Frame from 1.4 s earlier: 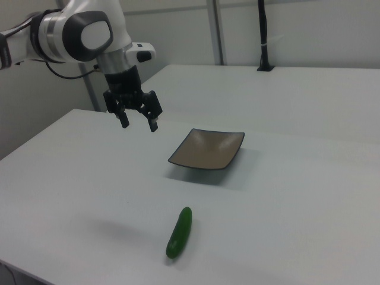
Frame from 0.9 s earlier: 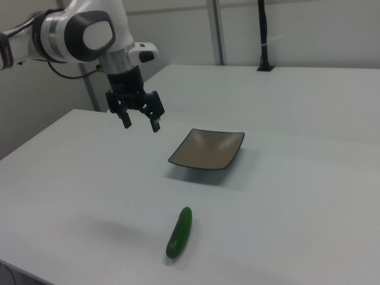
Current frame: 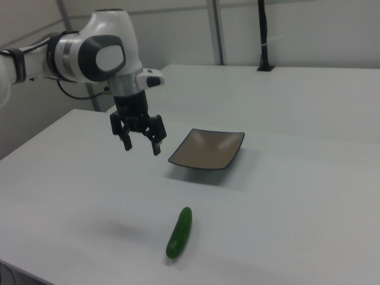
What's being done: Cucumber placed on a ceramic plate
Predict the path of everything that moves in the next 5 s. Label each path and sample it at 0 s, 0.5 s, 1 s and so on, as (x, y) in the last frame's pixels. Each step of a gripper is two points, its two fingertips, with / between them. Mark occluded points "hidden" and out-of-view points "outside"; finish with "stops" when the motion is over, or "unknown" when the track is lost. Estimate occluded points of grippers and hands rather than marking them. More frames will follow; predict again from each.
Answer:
green cucumber: (180, 233) (180, 233) (180, 233) (180, 233) (180, 233) (180, 233) (179, 233) (179, 233) (173, 211) (166, 184) (159, 142)
gripper: (157, 155)/(131, 151) (158, 180)/(132, 174) (161, 200)/(134, 195) (173, 208)/(145, 204) (181, 217)/(154, 214) (192, 229)/(165, 228) (195, 236)/(168, 234) (189, 239)/(176, 238) (187, 236)/(175, 234) (176, 190)/(164, 188) (165, 149)/(152, 146)

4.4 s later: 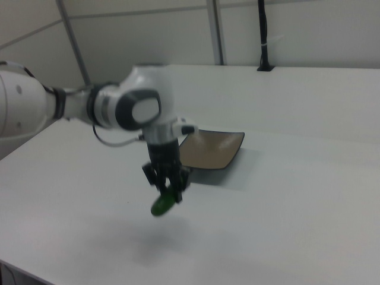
green cucumber: (169, 195) (157, 145) (172, 141) (188, 139) (205, 138) (209, 140) (210, 142) (212, 145) stops
gripper: (180, 203)/(167, 200) (166, 150)/(154, 147) (179, 137)/(166, 135) (204, 133)/(192, 131) (214, 142)/(203, 140) (217, 143)/(207, 142) (219, 144)/(201, 141) (217, 131)/(194, 129) (197, 118)/(172, 116) (155, 117)/(130, 109) (137, 121)/(111, 113)

